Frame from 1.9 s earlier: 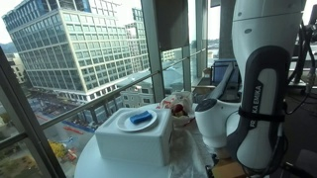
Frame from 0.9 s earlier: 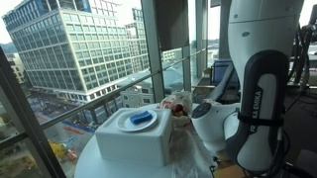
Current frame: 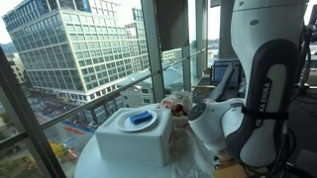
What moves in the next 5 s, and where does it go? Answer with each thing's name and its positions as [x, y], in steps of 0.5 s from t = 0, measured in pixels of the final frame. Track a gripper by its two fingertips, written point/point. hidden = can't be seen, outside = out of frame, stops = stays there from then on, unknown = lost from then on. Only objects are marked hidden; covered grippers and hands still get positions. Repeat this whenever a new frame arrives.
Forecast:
white cloth: [208, 157] [208, 157] [208, 157] [208, 157] [205, 155] [202, 154] stops
gripper: [256, 176]/outside outside outside [237, 164]/[236, 164] [216, 137]/[215, 137] [196, 125]/[195, 126] [184, 128]/[184, 128] [188, 132]/[179, 133] [204, 133]/[187, 136] [220, 132]/[201, 131] [235, 131]/[216, 127]

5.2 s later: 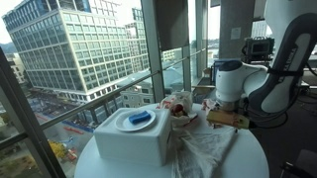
white cloth: [200, 153] [200, 153] [200, 153] [200, 153] [200, 153] [200, 153] [200, 153] [206, 153] [212, 152] [210, 151] [209, 153]
gripper: [235, 131]/[216, 127] [237, 135]/[218, 131] [238, 126]/[220, 121] [238, 124]/[222, 119] [240, 131]/[224, 126] [239, 133]/[227, 128] [234, 133]/[231, 132] [245, 128]/[244, 127] [248, 123]/[248, 123] [235, 118]/[234, 117] [219, 121]/[218, 121]

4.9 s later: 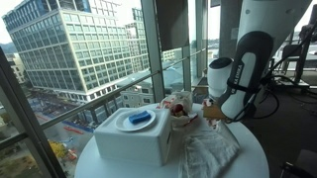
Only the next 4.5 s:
white cloth: [209, 152] [208, 155] [207, 158] [205, 161] [204, 163] [202, 163] [201, 162] stops
gripper: [221, 120]/[221, 120] [204, 125]/[204, 125] [200, 136]/[199, 136] [193, 149]/[193, 149] [192, 160]/[191, 161] [191, 173]/[190, 173] [188, 174]/[184, 176] [194, 160]/[179, 167] [210, 139]/[191, 148] [224, 124]/[204, 134]

